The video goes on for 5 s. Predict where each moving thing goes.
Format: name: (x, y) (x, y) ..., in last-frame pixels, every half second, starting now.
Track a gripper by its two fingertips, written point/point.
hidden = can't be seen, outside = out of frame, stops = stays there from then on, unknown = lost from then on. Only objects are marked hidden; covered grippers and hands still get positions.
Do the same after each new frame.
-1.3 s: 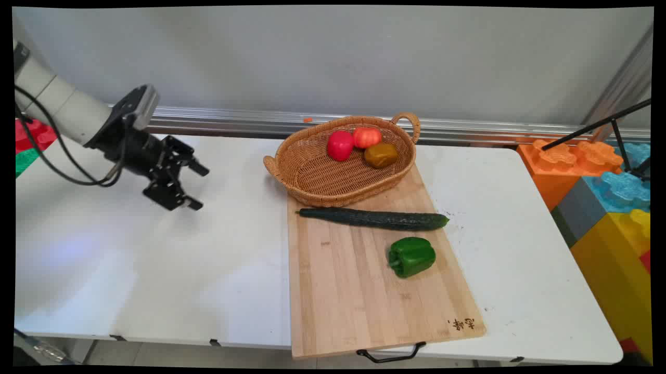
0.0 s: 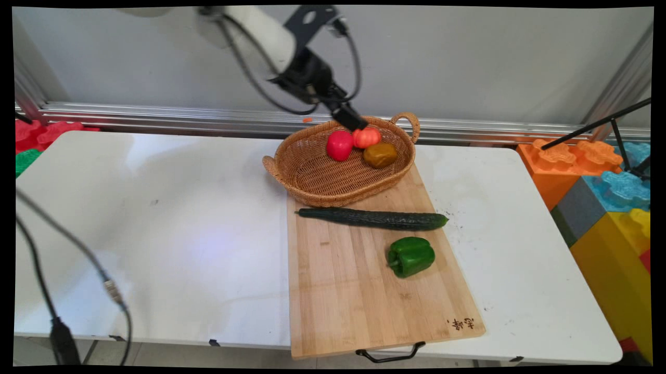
brown kiwi fruit: (381, 155) (381, 155) (381, 155) (381, 155) (381, 155) (381, 154) (381, 145) (381, 136) (381, 132) (378, 157) (369, 190)
black robot gripper: (359, 117)/(363, 128) (378, 120)/(388, 134) (380, 132)/(394, 147) (381, 143)/(398, 159) (378, 149)/(395, 166) (380, 150)/(395, 168) (379, 141)/(393, 157) (378, 132)/(391, 146) (378, 127)/(388, 141) (379, 149)/(382, 169) (374, 180)/(371, 206)

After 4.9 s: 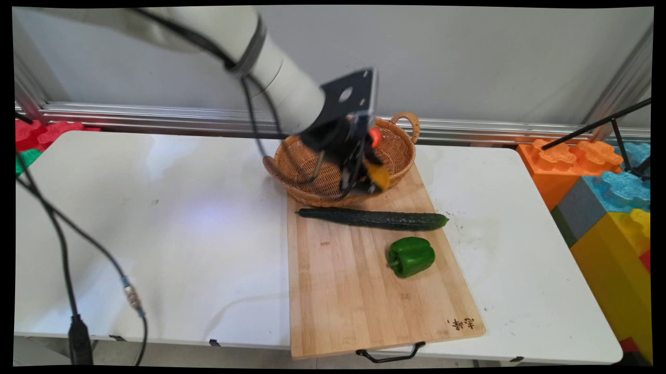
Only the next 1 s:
brown kiwi fruit: (376, 175) (354, 231) (350, 252)
black robot gripper: (380, 164)/(377, 190) (361, 221)/(356, 247) (357, 241)/(351, 268)

